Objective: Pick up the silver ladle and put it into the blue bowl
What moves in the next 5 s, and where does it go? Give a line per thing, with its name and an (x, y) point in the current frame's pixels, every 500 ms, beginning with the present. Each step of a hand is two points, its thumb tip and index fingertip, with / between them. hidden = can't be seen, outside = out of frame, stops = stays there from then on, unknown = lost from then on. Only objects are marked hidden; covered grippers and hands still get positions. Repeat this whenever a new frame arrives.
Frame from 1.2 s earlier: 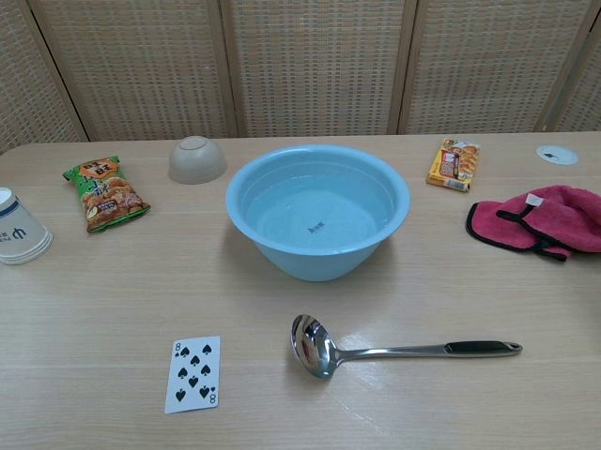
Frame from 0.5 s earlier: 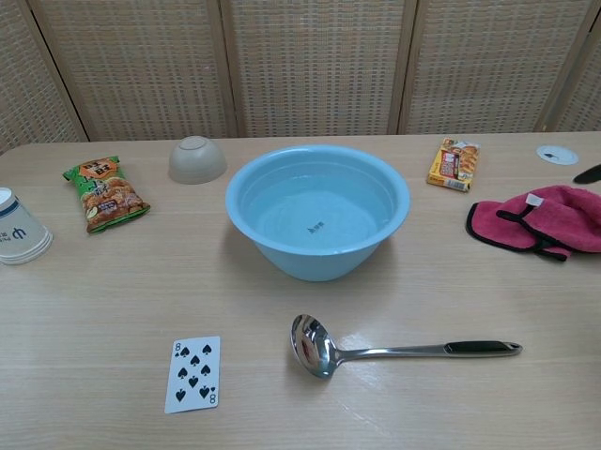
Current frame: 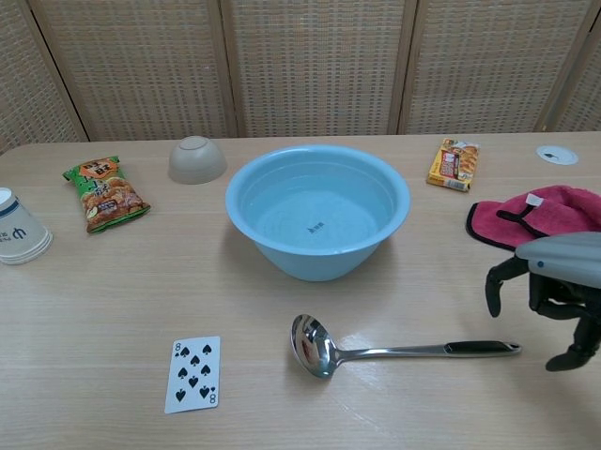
silver ladle with black handle: (394, 350) (394, 350) (394, 350) (395, 351) (402, 354) (416, 355) (435, 337) (442, 312) (424, 268) (399, 219) (374, 181)
five-fingered robot hand: (548, 367)/(495, 315) (487, 358)/(461, 327) (470, 360)/(454, 338) (465, 361)/(455, 348) (469, 359)/(461, 348) (489, 347)/(479, 336) (517, 325)/(505, 311) (530, 303)/(519, 289) (510, 258)/(499, 245) (482, 208)/(470, 195) (436, 170)/(430, 159)

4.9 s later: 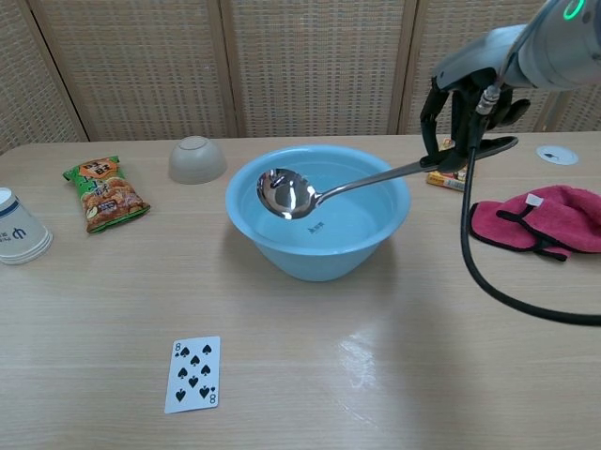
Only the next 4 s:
silver ladle with black handle: (376, 179) (369, 187) (347, 199) (344, 207) (337, 211) (343, 190) (351, 166) (373, 154) (395, 143)
five-fingered robot hand: (440, 169)/(434, 157) (421, 176)/(415, 166) (401, 185)/(393, 173) (400, 189)/(391, 178) (390, 199)/(384, 187) (391, 183)/(386, 171) (401, 158)/(396, 147) (424, 142)/(418, 131) (446, 129)/(439, 118)

